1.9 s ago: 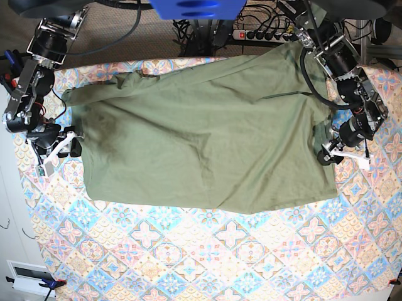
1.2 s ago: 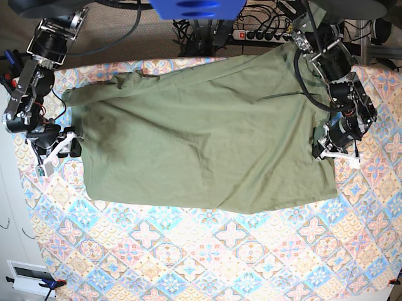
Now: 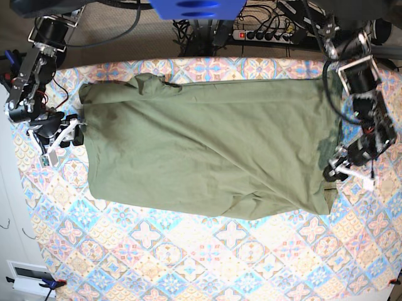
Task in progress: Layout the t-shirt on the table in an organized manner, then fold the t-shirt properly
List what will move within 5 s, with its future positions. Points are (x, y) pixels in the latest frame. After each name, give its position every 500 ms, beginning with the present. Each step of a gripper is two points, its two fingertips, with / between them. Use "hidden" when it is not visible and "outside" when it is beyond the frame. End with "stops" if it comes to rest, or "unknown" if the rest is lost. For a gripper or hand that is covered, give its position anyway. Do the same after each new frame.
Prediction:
robot's left gripper: (334, 168)/(322, 177) (350, 111)/(339, 118) (325, 90)/(321, 91) (324, 74)/(319, 74) (352, 80)/(348, 80) (340, 79)/(327, 82) (316, 80)/(316, 80) (318, 80)/(317, 80) (318, 82)/(317, 82) (318, 82)/(317, 82) (320, 102)/(319, 102)
robot's right gripper: (82, 135)/(71, 136) (83, 133)/(72, 134) (85, 131)/(74, 133) (85, 131)/(74, 133) (85, 131)/(74, 133) (89, 130)/(77, 132) (91, 106)/(81, 107) (86, 95)/(72, 95) (95, 95)/(83, 92) (110, 98)/(99, 96) (92, 93)/(91, 93)

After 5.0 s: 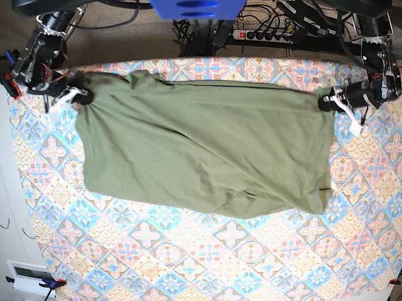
green t-shirt: (205, 145) (204, 166) (206, 208) (187, 277) (198, 288) (204, 237) (210, 186) (212, 175) stops
robot's left gripper: (320, 102)/(319, 102) (319, 164)/(319, 164) (326, 255)/(326, 255) outside outside (336, 193)/(336, 193) (345, 127)/(344, 127) (345, 120)/(345, 120) stops
robot's right gripper: (92, 93)/(91, 93) (79, 138)/(78, 138) (69, 220)/(69, 220) outside (76, 294)/(75, 293) (100, 186)/(99, 186) (101, 138)/(101, 138) (100, 130)/(93, 131) (96, 101)/(86, 103) (116, 97)/(106, 99) (130, 108)/(121, 108)

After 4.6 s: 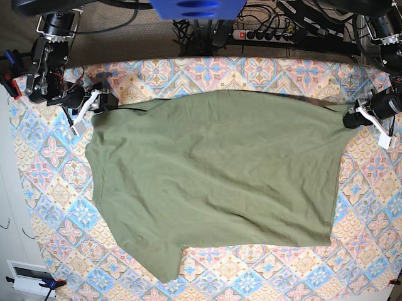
green t-shirt: (212, 175) (211, 174) (210, 172) (213, 167) (216, 162) (216, 161) (216, 161) (216, 159) (217, 154) (224, 143) (227, 143)
robot's left gripper: (345, 119)/(344, 120) (345, 120)/(344, 120) (345, 120)/(344, 120) (343, 104)/(342, 104) (342, 89)/(341, 89) (342, 89)/(341, 89) (342, 89)/(341, 89) (341, 86)/(341, 86) (342, 83)/(341, 83) (353, 68)/(352, 68) (361, 82)/(361, 82)
robot's right gripper: (116, 99)/(106, 101) (131, 108)/(122, 109) (110, 98)/(108, 98) (91, 71)/(90, 72) (94, 91)/(84, 93) (101, 85)/(91, 86) (110, 87)/(106, 87) (106, 78)/(105, 79) (107, 77)/(106, 77) (113, 59)/(112, 59) (101, 72)/(101, 72)

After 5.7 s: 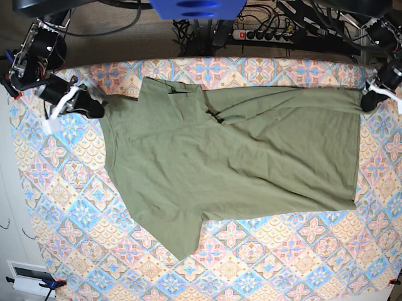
green t-shirt: (225, 156) (224, 157) (224, 157) (224, 157) (224, 157) (224, 157) (223, 158) (215, 160) (212, 161) (212, 161) (213, 158)
robot's left gripper: (362, 104)/(361, 104) (361, 131)/(360, 131) (356, 130)/(349, 135) (364, 112)/(357, 118) (364, 113)/(357, 119) (364, 113)/(357, 119) (364, 113)/(357, 119) (364, 113)/(357, 119) (352, 99)/(341, 100) (345, 97)/(330, 97) (323, 105)/(315, 104)
robot's right gripper: (105, 108)/(104, 108) (124, 99)/(122, 100) (130, 98)/(128, 99) (126, 116)/(117, 120) (134, 124)/(124, 130) (127, 120)/(117, 126) (127, 122)/(126, 123) (95, 134)/(94, 134) (91, 133)/(90, 133) (92, 133)/(91, 133) (92, 129)/(91, 129)

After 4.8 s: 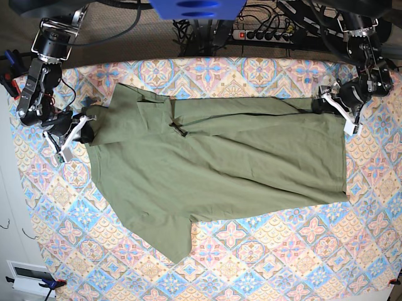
green t-shirt: (212, 161) (216, 154) (226, 149) stops
robot's left gripper: (328, 105)/(314, 105) (333, 89)/(332, 89) (343, 82)/(342, 82) (354, 74)/(341, 69) (364, 77)/(351, 74) (355, 87)/(342, 85) (351, 88)/(339, 86) (352, 94)/(340, 92) stops
robot's right gripper: (92, 132)/(91, 133) (93, 129)/(92, 129) (94, 125)/(93, 125) (97, 124)/(87, 127) (96, 106)/(86, 110) (104, 77)/(95, 82) (123, 76)/(112, 80) (137, 78)/(134, 79) (136, 115)/(136, 115) (133, 130)/(132, 130) (118, 103)/(108, 106)

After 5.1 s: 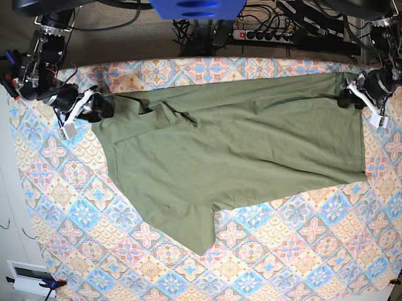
robot's left gripper: (353, 100)/(340, 99) (375, 116)/(366, 120) (379, 146)/(370, 153) (370, 171)/(364, 180) (363, 166)/(358, 178) (338, 176)/(336, 178) (324, 184)/(324, 184) (329, 181)/(328, 181) (327, 176)/(327, 177) stops
robot's right gripper: (113, 107)/(103, 111) (127, 134)/(116, 142) (118, 157)/(107, 162) (118, 164)/(106, 169) (118, 164)/(107, 169) (118, 164)/(106, 169) (127, 195)/(115, 198) (127, 195)/(116, 201) (146, 207)/(135, 212) (145, 190)/(134, 195) (127, 182)/(116, 186)

